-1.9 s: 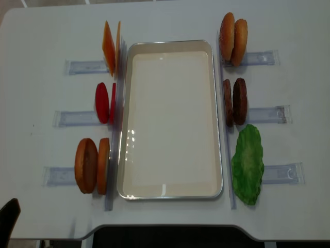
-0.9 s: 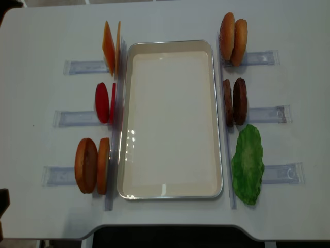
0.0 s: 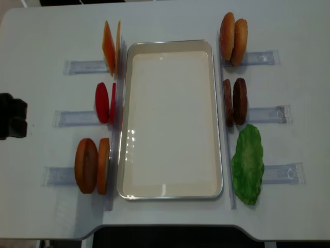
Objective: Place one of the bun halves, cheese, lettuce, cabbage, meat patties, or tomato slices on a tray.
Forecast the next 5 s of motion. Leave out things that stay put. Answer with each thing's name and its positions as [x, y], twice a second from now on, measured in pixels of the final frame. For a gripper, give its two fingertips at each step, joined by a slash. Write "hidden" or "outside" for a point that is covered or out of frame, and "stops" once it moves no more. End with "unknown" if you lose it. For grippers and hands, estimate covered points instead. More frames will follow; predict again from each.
bun half with pale cut face: [103, 166] [103, 166] [103, 166] [103, 166] [103, 166] [103, 166] [103, 166] [103, 166] [103, 166] [102, 163] [101, 159]
robot's left gripper: outside/[17, 136] outside/[19, 137] [19, 140]/[40, 138] [41, 144]/[61, 143] [65, 151]/[90, 150] [82, 156]/[107, 157] [91, 154]/[115, 154] [96, 158]/[120, 158] [97, 163]/[121, 164] [97, 164]/[110, 166] [92, 167]/[100, 168]

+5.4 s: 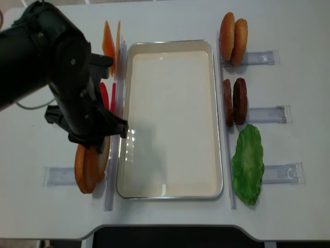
bun half with pale cut face: [100, 157] [118, 137] [146, 112] [163, 113] [170, 124] [176, 133] [178, 135] [176, 137] [171, 141] [169, 145] [169, 145]
robot's left gripper: [93, 152]/[101, 153] [110, 139]/[118, 140] [150, 98]/[158, 97] [175, 119]/[182, 117] [184, 126]/[191, 124] [186, 130]/[192, 128] [187, 134]/[193, 132] [180, 140]/[193, 137] [162, 141]/[182, 137] [136, 147]/[158, 144] [97, 150]/[122, 151]

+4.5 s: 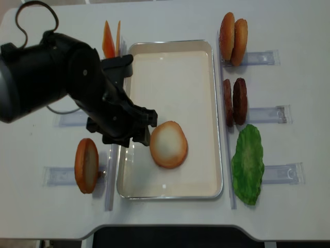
robot's left gripper: [137, 146]/[160, 144] [99, 150]/[124, 151] [83, 146]/[109, 147] [80, 145]/[106, 146] [37, 126]/[64, 123] outside/[8, 115] outside outside outside outside outside/[9, 198]

